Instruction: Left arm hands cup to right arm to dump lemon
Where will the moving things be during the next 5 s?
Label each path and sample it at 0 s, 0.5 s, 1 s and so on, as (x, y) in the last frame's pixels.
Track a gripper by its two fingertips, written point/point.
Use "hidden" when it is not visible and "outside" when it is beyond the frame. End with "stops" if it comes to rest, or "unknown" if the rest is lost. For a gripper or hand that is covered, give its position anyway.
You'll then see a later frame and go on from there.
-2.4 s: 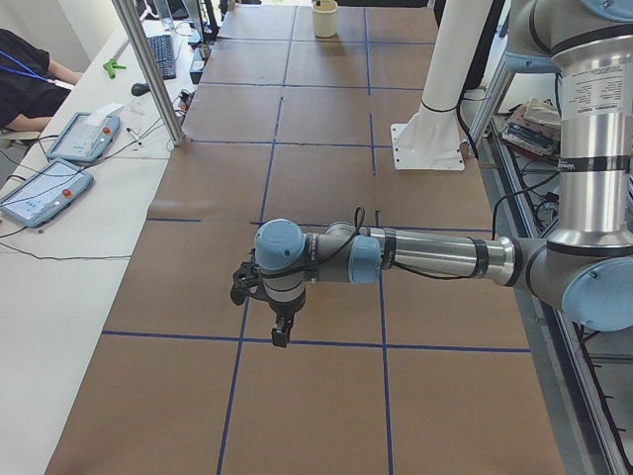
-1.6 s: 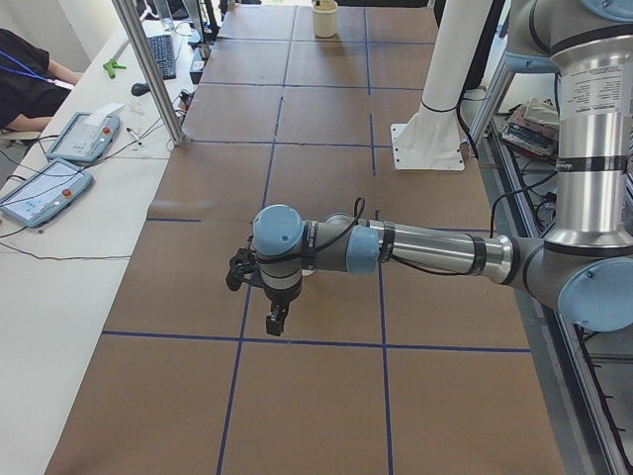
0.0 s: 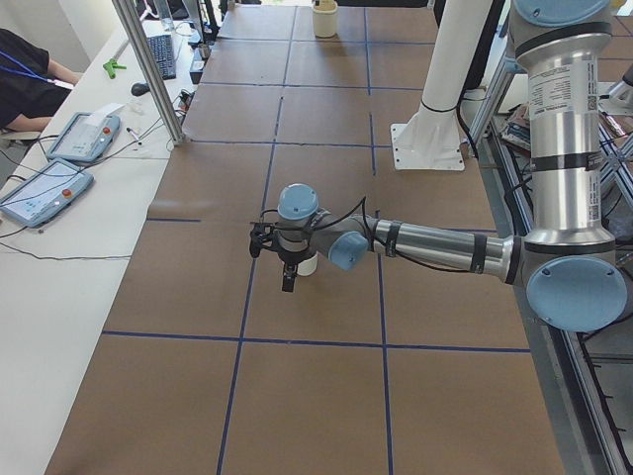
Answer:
white mug: (303, 260) (303, 260) (303, 259) (304, 259) (300, 240) (293, 209) (286, 179) (286, 158) (292, 146) (298, 134) (304, 125)
robot's left gripper: (290, 287)/(294, 259) (303, 277)/(305, 251) (307, 274)/(309, 257) (307, 265)/(307, 262) (296, 257)/(296, 256) (282, 215)/(282, 214) (292, 170)/(291, 169) (302, 146)/(301, 146) (309, 130)/(308, 130) (311, 125)/(310, 125) (314, 118)/(313, 118)
robot's right gripper: (319, 8)/outside (319, 8)/outside (319, 8)/outside (319, 8)/outside (315, 9)/(313, 0) (305, 16)/(298, 8) (296, 25)/(285, 17) (289, 51)/(276, 43) (297, 78)/(282, 69) (312, 98)/(296, 88) (323, 106)/(306, 97)

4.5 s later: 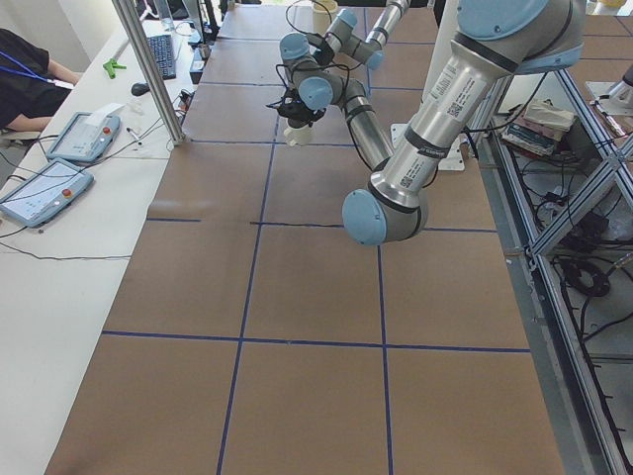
white mug: (299, 134) (304, 125) (308, 117) (311, 110) (312, 107) (313, 105) (315, 102) hidden hidden (300, 84) (299, 65)
robot's left gripper: (311, 125)/(310, 124) (314, 118)/(313, 118) (320, 109)/(319, 109) (323, 101)/(322, 101) (326, 97)/(325, 97) (326, 94)/(326, 94) (327, 92)/(321, 90) (316, 105)/(294, 95) (302, 147)/(286, 130) (293, 191)/(291, 170) (290, 211)/(297, 191)
robot's right gripper: (313, 99)/(297, 89) (323, 107)/(306, 97) (323, 107)/(306, 97) (325, 107)/(307, 97) (325, 108)/(307, 97) (325, 108)/(307, 97) (323, 108)/(308, 99) (323, 109)/(308, 99) (320, 109)/(305, 99) (310, 102)/(297, 92) (301, 80)/(292, 70)

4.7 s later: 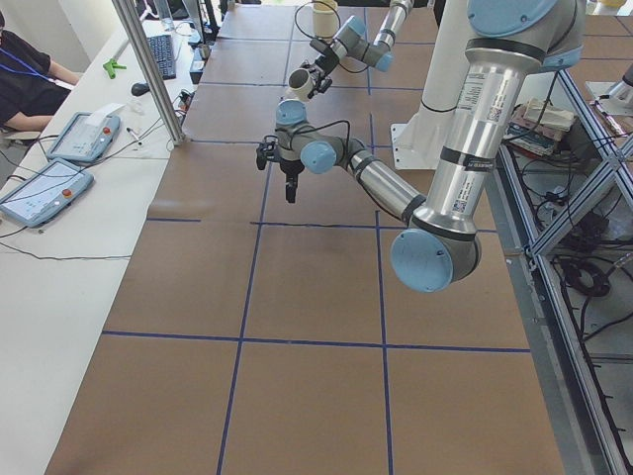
white mug: (300, 84) (299, 55) (303, 31) (317, 19) hidden hidden hidden hidden hidden hidden hidden
robot's right gripper: (308, 98)/(295, 87) (299, 68)/(290, 59) (310, 43)/(302, 35) (324, 34)/(317, 27) (337, 16)/(331, 13) (336, 0)/(334, 7) outside/(329, 2) outside outside stops

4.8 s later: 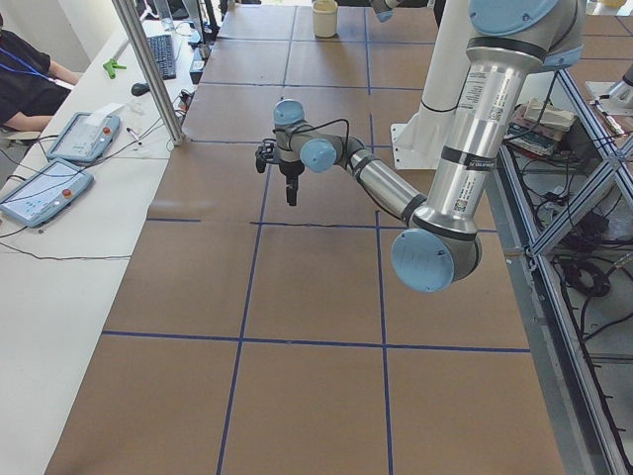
white mug: hidden hidden hidden hidden hidden hidden hidden hidden hidden (282, 41) (279, 77)
robot's left gripper: (293, 205)/(295, 185) (293, 205)/(295, 185) (293, 205)/(295, 185) (293, 204)/(295, 184) (293, 205)/(295, 184) (293, 207)/(295, 186) (293, 207)/(295, 187) (293, 204)/(295, 183) (293, 189)/(295, 168) (298, 171)/(300, 149) (299, 162)/(299, 142)
robot's right gripper: outside outside outside outside outside outside outside outside (298, 22)/(292, 19) (288, 52)/(279, 44) (281, 95)/(273, 84)

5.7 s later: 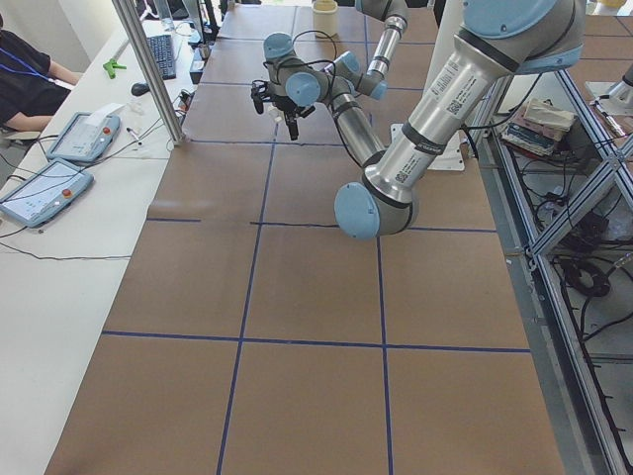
white mug: (283, 109) (290, 113) (298, 118) (300, 119) (300, 119) (300, 119) (300, 119) (300, 120) (289, 130) (272, 145) (255, 160)
robot's left gripper: (294, 138)/(288, 119) (296, 127)/(289, 109) (302, 126)/(294, 108) (304, 128)/(297, 112) (305, 127)/(300, 116) (305, 124)/(303, 119) (304, 122)/(304, 121) (304, 123)/(304, 122) (297, 128)/(297, 127) (269, 131)/(269, 130) (256, 158)/(255, 157)
robot's right gripper: (290, 121)/(283, 108) (300, 127)/(292, 114) stops

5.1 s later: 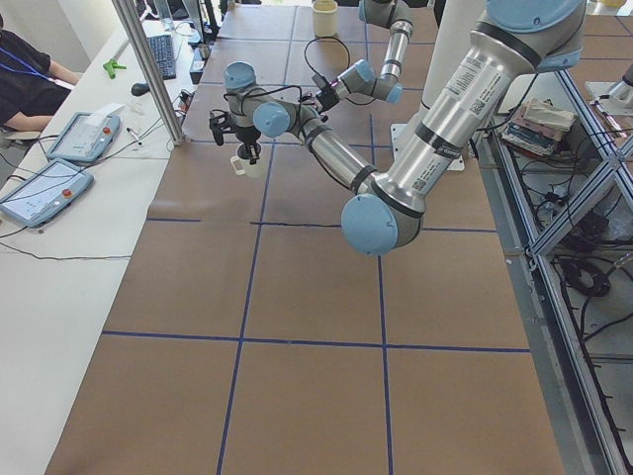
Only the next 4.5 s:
white mug: (251, 163) (256, 182) (273, 202) (292, 226) (299, 251) (299, 258) (300, 265) (301, 270) stops
robot's left gripper: (254, 163)/(254, 162) (251, 184)/(251, 183) (271, 205)/(271, 204) (293, 237)/(294, 236) (295, 254)/(296, 253) (294, 270)/(294, 269) (296, 272)/(297, 271) (296, 282)/(300, 262) (281, 312)/(293, 283) (288, 335)/(297, 300)
robot's right gripper: (301, 129)/(292, 114) (285, 119)/(277, 104) (273, 91)/(268, 79) (272, 48)/(266, 39) (284, 11)/(277, 5) (300, 5)/outside (304, 5)/outside (306, 6)/outside (309, 7)/outside (313, 9)/(309, 2)

